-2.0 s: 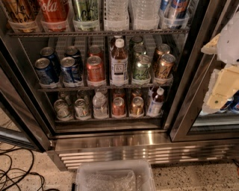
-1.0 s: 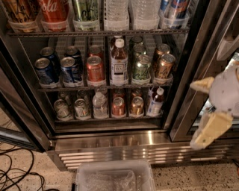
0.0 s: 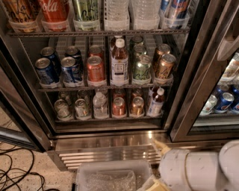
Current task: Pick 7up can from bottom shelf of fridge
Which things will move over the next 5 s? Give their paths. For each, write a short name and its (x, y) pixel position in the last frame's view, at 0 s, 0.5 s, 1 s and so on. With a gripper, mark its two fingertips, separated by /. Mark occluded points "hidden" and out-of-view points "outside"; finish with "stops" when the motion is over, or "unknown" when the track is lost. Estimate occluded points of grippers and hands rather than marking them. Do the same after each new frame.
robot gripper: (152, 139)/(135, 190) (146, 147)/(118, 190) (143, 148)/(110, 189) (142, 147)/(107, 187) (135, 144)/(96, 188) (115, 137)/(79, 181) (95, 130)/(61, 175) (96, 133)/(60, 167) (97, 135)/(59, 160) (99, 136)/(62, 152) (105, 131)/(74, 140)

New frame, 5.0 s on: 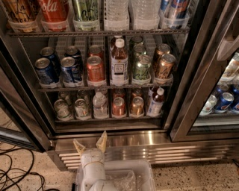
robot gripper: (105, 131)/(74, 140) (101, 131)/(71, 145) (97, 132)/(68, 151) (93, 132)/(63, 156) (89, 131)/(54, 159) (89, 128)/(52, 156) (92, 131)/(53, 160) (90, 140)/(53, 173) (87, 145)/(50, 181) (85, 144)/(50, 176) (82, 145)/(52, 172)

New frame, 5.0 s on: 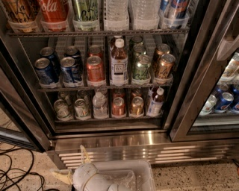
robot gripper: (82, 145)/(52, 172) (82, 146)/(51, 171) (82, 146)/(50, 170) (86, 141)/(46, 170) (85, 138)/(48, 160) (84, 134)/(52, 150) (87, 130)/(56, 143) (88, 125)/(60, 134) (88, 120)/(63, 127) (88, 116)/(64, 122) (88, 112)/(66, 119)

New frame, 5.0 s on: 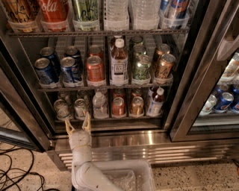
7up can: (81, 109) (81, 109) (81, 109) (81, 109) (81, 109) (80, 109) (77, 110) (71, 115) (65, 126) (66, 141) (72, 144)
7up can: (83, 98) (83, 98) (83, 98) (83, 98) (83, 98) (83, 99) (83, 101) (82, 106) stops
robot gripper: (88, 112)/(66, 119) (89, 109)/(68, 114) (91, 103)/(71, 106) (90, 102)/(72, 105) (89, 102)/(72, 105) (88, 103)/(71, 107) (85, 103)/(68, 109) (77, 106)/(61, 117) (70, 116)/(55, 131) (70, 130)/(56, 149) (77, 132)/(61, 152)

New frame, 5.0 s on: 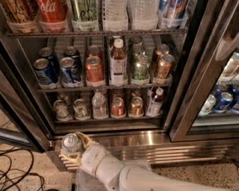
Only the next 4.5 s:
7up can: (72, 144) (85, 139) (95, 136) (102, 133) (107, 131) (117, 126) (128, 121) (134, 115) (135, 111) (136, 109)
robot gripper: (77, 132)/(61, 152) (90, 126)/(72, 144) (102, 123)/(81, 139) (110, 119)/(88, 136) (116, 116)/(92, 134) (126, 112)/(101, 129) (136, 107)/(111, 124) (142, 101)/(115, 118) (144, 96)/(115, 115) (144, 94)/(114, 113)

